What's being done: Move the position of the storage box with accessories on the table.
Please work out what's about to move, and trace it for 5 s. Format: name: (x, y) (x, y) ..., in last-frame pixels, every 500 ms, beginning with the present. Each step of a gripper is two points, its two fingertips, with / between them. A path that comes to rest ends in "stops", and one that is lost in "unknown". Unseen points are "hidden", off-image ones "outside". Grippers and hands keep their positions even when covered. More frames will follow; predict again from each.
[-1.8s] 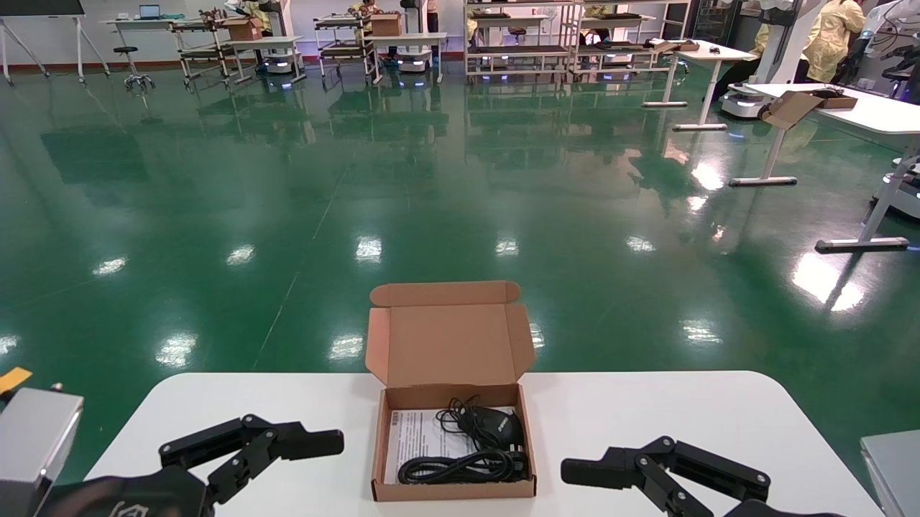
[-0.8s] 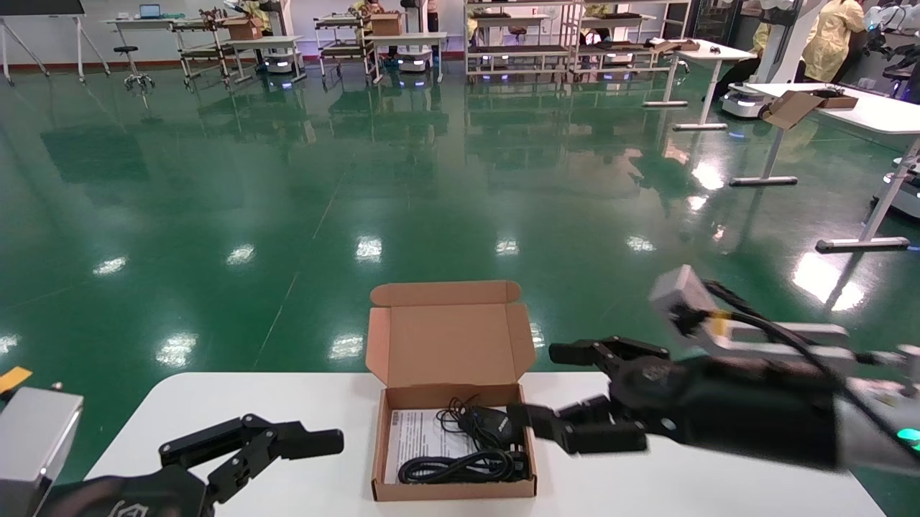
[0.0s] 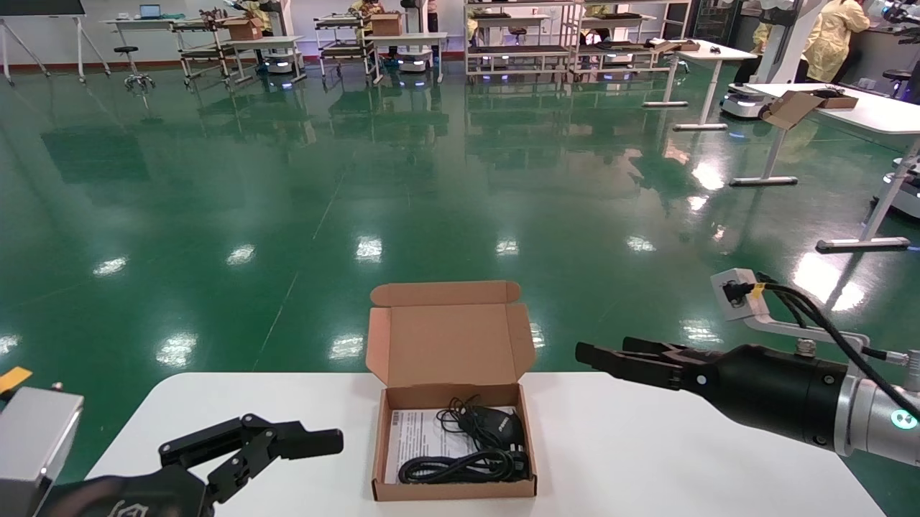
open cardboard box with accessories: (451, 392) (451, 392) (451, 392) (451, 392) (451, 392) (451, 392) (451, 395) (454, 399) (463, 397) (493, 358) (593, 302)
robot's right gripper: (582, 360)/(617, 351) (548, 376)/(587, 366) (522, 401)/(562, 389) (514, 423)/(556, 410) (518, 437)/(560, 425) (521, 444)/(559, 433) (528, 446)/(553, 439) (545, 442)/(553, 439) (561, 425)/(564, 424) (587, 380)/(589, 379) (677, 317)/(679, 316)

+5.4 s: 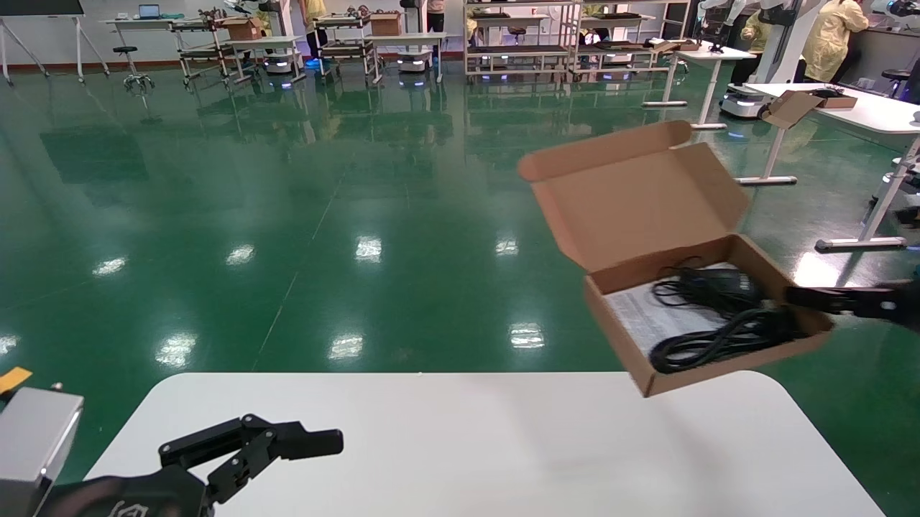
open cardboard box with accessories: (673, 257) (718, 299) (763, 342) (765, 365) (768, 388) (758, 389) (749, 391) (743, 399) stops
robot's right gripper: (787, 301)/(790, 300) (869, 344)/(873, 344) (889, 397)/(893, 397) (897, 430)/(901, 430) (888, 446)/(892, 447) (877, 451)/(881, 451) (853, 444)/(858, 445) (845, 432)/(868, 434) (835, 402)/(884, 405) (816, 366)/(867, 371) (808, 310)/(849, 325)

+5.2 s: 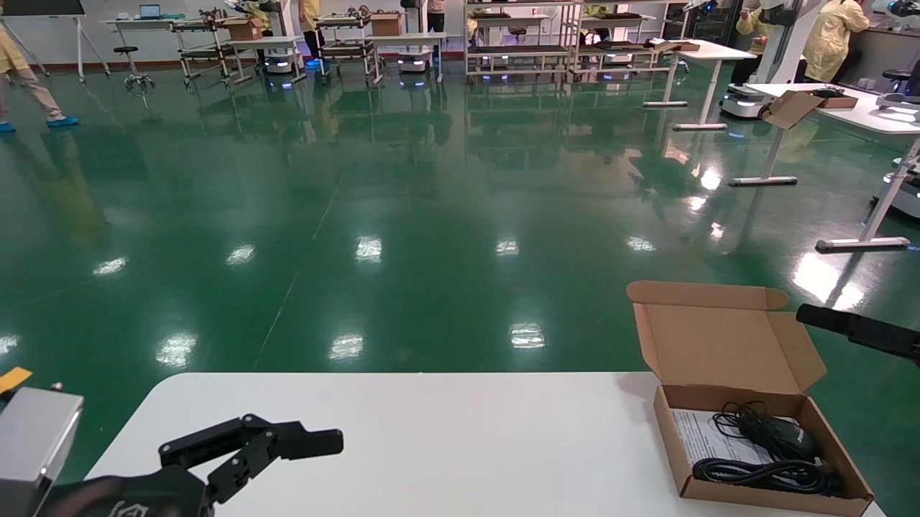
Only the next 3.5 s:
robot's right gripper: (802, 313)/(843, 326) (750, 317)/(786, 315) (688, 347)/(717, 322) (632, 431)/(649, 368) outside/(587, 485) outside outside outside/(579, 515)

